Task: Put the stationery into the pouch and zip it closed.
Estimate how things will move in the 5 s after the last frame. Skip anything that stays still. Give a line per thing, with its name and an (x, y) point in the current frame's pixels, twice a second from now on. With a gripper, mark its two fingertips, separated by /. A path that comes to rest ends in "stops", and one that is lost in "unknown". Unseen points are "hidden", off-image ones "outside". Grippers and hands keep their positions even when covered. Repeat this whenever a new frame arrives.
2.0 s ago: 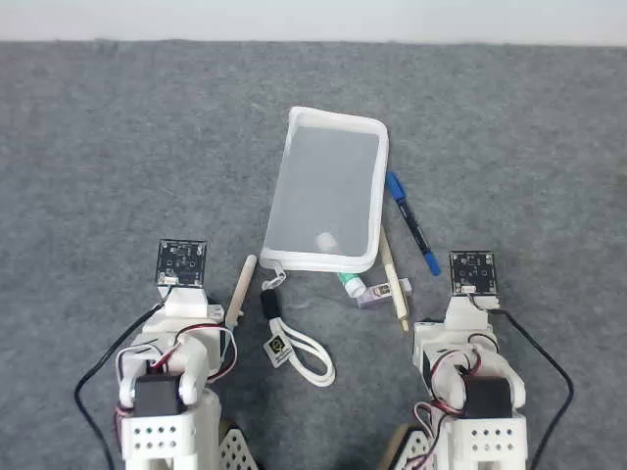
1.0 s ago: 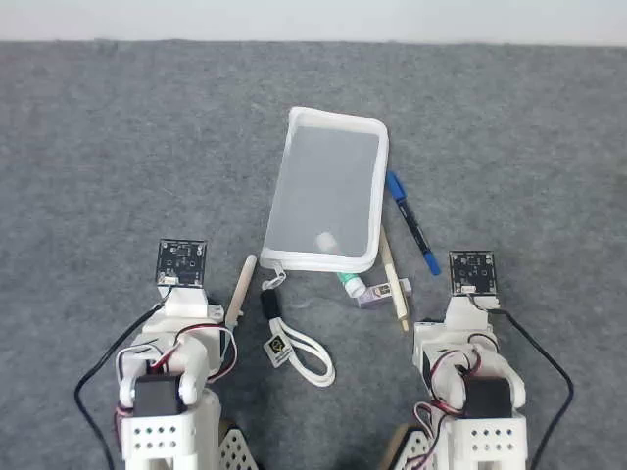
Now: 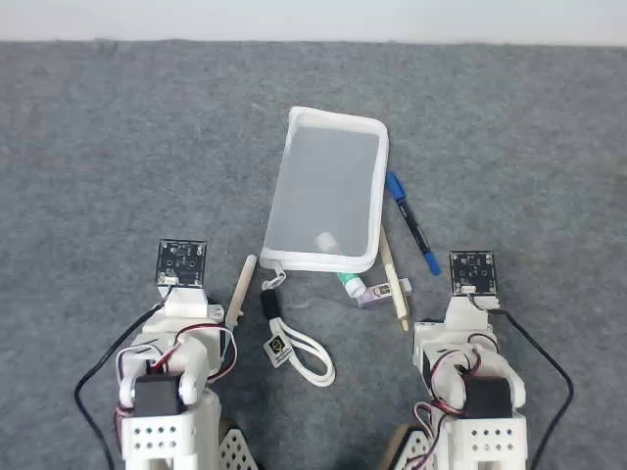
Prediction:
right gripper: (437, 323)/(447, 323) (437, 323)/(447, 323) (437, 323)/(447, 323) (437, 323)/(447, 323) (435, 317)/(444, 316) (430, 285)/(438, 282) (373, 278)/(381, 274) (310, 296)/(319, 289) (277, 317)/(291, 303) (282, 315)/(302, 296) (317, 309)/(338, 288)

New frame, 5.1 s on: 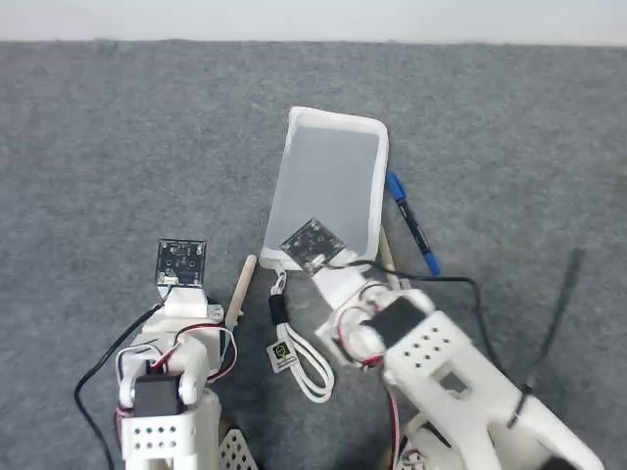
white mesh zipper pouch: (325, 190) (326, 190) (326, 190) (326, 190) (327, 188) (329, 186) (338, 179) (328, 179) (330, 181) stops
left gripper: (190, 294)/(200, 294) (190, 294)/(200, 294) (190, 294)/(200, 294) (190, 294)/(200, 294) (190, 294)/(200, 294) (190, 294)/(200, 294) (189, 294)/(199, 294) (187, 276)/(197, 276) (180, 230)/(197, 231) (197, 227)/(246, 232) (209, 226)/(272, 234)
right gripper: (324, 307)/(345, 286) (316, 308)/(338, 287) (296, 309)/(316, 292) (275, 311)/(294, 297) (290, 298)/(299, 291) (291, 296)/(300, 289) (283, 280)/(292, 273) (273, 266)/(282, 259) (279, 258)/(289, 252) (283, 252)/(295, 244) (286, 255)/(298, 247)

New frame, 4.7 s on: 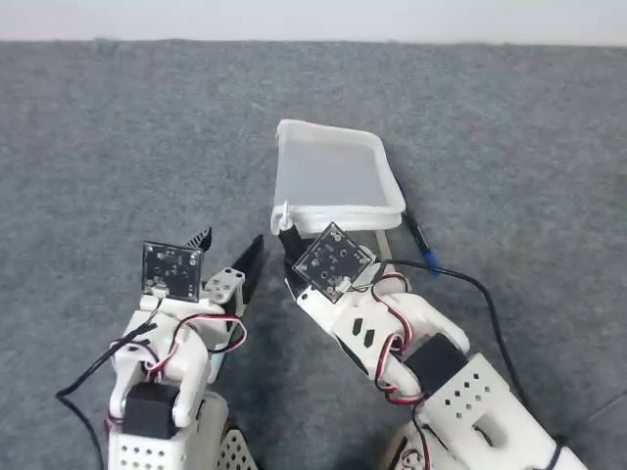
white mesh zipper pouch: (334, 179) (335, 183) (330, 189) (308, 192) (280, 194) (266, 194) (253, 195) (250, 196) (249, 198) stops
left gripper: (211, 227)/(262, 234) (209, 225)/(278, 234) (211, 224)/(275, 231) (207, 225)/(245, 228) (198, 227)/(206, 228) (189, 230)/(196, 231) (179, 233)/(187, 233) (176, 234)/(184, 234) stops
right gripper: (285, 250)/(298, 242) (287, 258)/(299, 251) (280, 273)/(293, 264) (281, 276)/(293, 267) (292, 270)/(302, 260) (321, 253)/(331, 243) (351, 236)/(360, 227) (332, 259)/(348, 243) (301, 294)/(326, 268) (278, 302)/(303, 263) (280, 277)/(296, 262)

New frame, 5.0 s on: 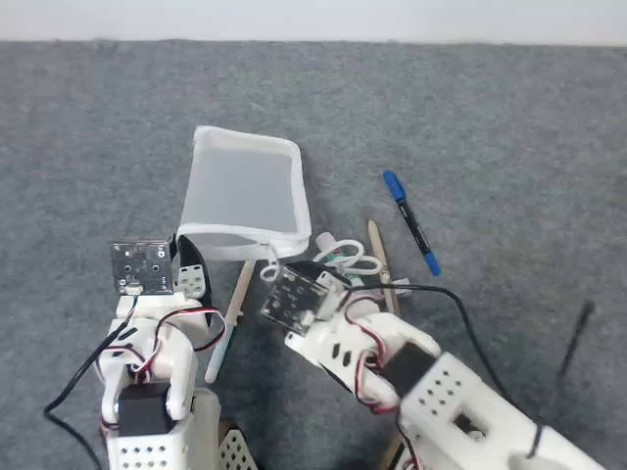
white mesh zipper pouch: (245, 196) (245, 195) (245, 195) (247, 194) (249, 194) (261, 199) (264, 213) (259, 224) (250, 228) (249, 228) (245, 229)
green and white glue stick: (340, 264) hidden hidden hidden (328, 273) hidden hidden (334, 273) stops
left gripper: (175, 234)/(182, 235) (176, 234)/(183, 235) (176, 234)/(183, 235) (176, 234)/(186, 235) (175, 235)/(190, 236) (177, 241)/(232, 241) (175, 236)/(216, 237) (178, 237)/(202, 238) (183, 243)/(194, 243) (182, 243)/(192, 244) (178, 242)/(188, 243)
right gripper: (280, 277)/(296, 262) (288, 266)/(301, 254) (295, 256)/(307, 246) (309, 250)/(319, 241) (325, 245)/(334, 237) (319, 247)/(330, 237) (319, 260)/(333, 248) (324, 268)/(350, 242) (344, 255)/(381, 220) (360, 231)/(394, 213) (361, 223)/(395, 209)

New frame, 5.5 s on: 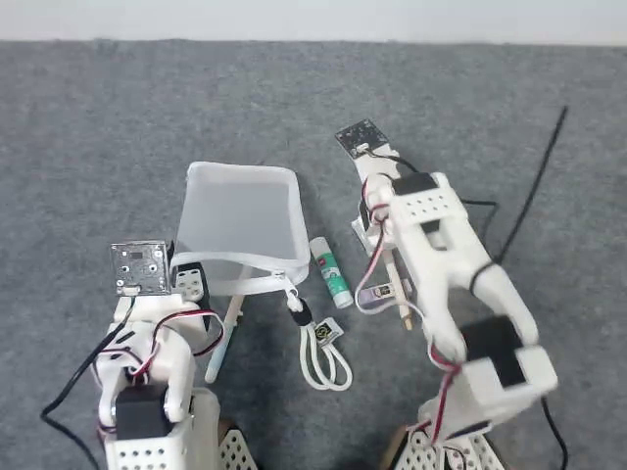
white mesh zipper pouch: (241, 229) (241, 229) (246, 227) (252, 228) (254, 223) (251, 217) (248, 213) (245, 208) (245, 205) stops
beige pen: (394, 274) (394, 277) (394, 280) (387, 279) (383, 279) (384, 276) (386, 271) (389, 265) (368, 260) (341, 254) (298, 229)
left gripper: (173, 241)/(183, 242) (173, 241)/(183, 242) (178, 239)/(187, 240) (181, 232)/(190, 235) (178, 225)/(187, 229) (176, 216)/(185, 220) (176, 205)/(186, 209) (177, 194)/(186, 197) (179, 190)/(188, 193) stops
right gripper: (362, 215)/(396, 206) (365, 242)/(394, 231) (368, 253)/(393, 244) (370, 252)/(388, 246) (371, 252)/(386, 247) (372, 248)/(387, 243) (374, 241)/(389, 237) (376, 234)/(391, 230) (351, 226)/(367, 219) (318, 216)/(337, 206) (273, 187)/(295, 176)

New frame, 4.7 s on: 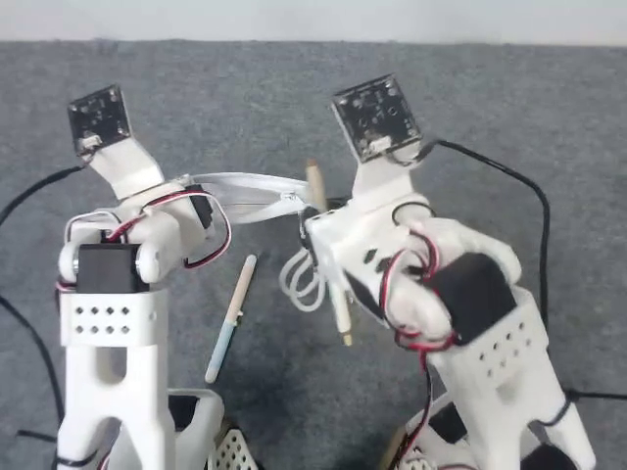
beige pen: (330, 252) (276, 214) (240, 160) (243, 156) (258, 185) (263, 203) hidden hidden hidden hidden hidden
right gripper: (306, 212)/(325, 201) (252, 170)/(275, 160) (220, 120)/(247, 111) (222, 119)/(247, 110) (236, 152)/(257, 141) (255, 175)/(274, 161) (293, 172)/(319, 157) (332, 170)/(363, 152) (356, 172)/(390, 158) (371, 179)/(404, 169) (382, 190)/(414, 183)

